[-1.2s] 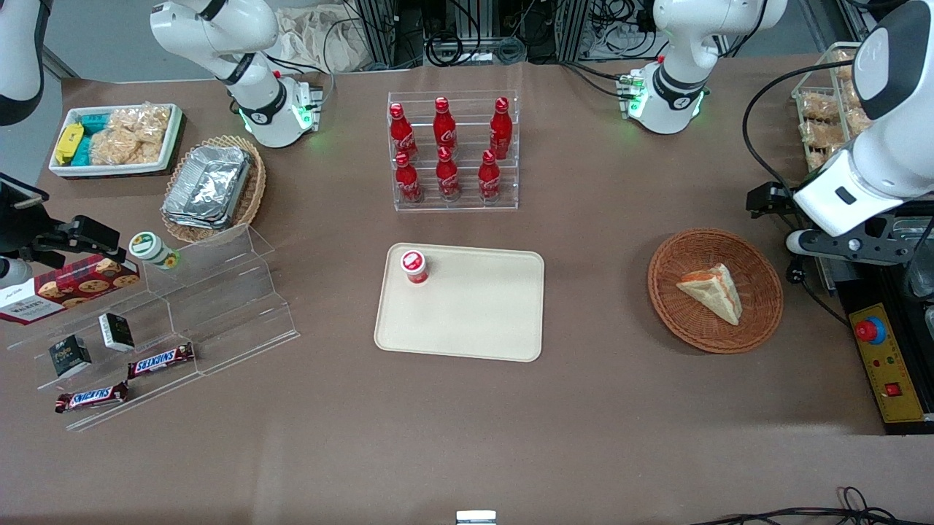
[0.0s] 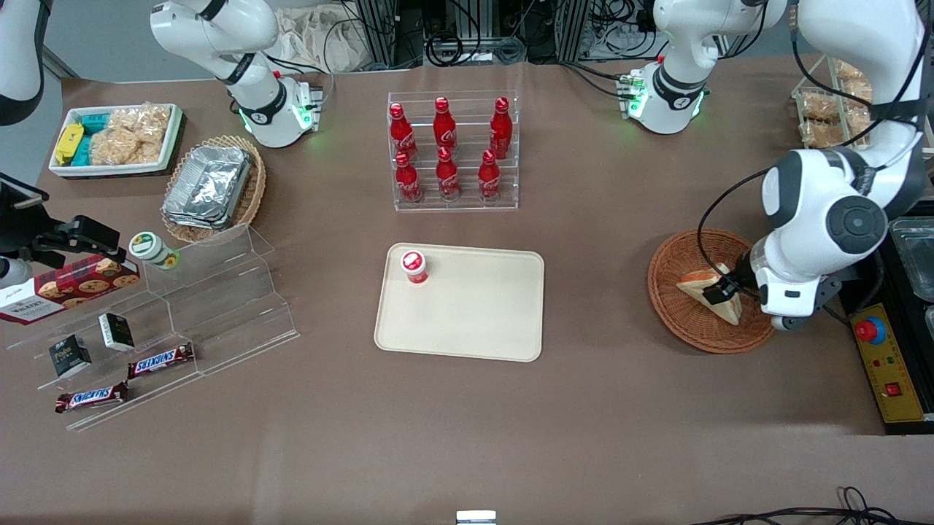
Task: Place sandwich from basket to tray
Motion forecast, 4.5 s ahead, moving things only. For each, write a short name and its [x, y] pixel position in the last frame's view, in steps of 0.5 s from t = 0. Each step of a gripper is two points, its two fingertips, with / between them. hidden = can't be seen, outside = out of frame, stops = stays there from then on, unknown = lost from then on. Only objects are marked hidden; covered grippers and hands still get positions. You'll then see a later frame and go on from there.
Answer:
triangular sandwich: [714, 292] [714, 292] [711, 297] [703, 301] [674, 300] [560, 296] hidden hidden hidden [517, 321]
gripper: [714, 300]/[746, 273] [717, 294]/[742, 265] [711, 312]/[721, 287] [718, 309]/[724, 295] [675, 308]/[684, 302] [552, 300]/[562, 299] [514, 315]/[522, 316] [504, 315]/[532, 317] [522, 325]/[565, 326] [600, 290]/[646, 288]

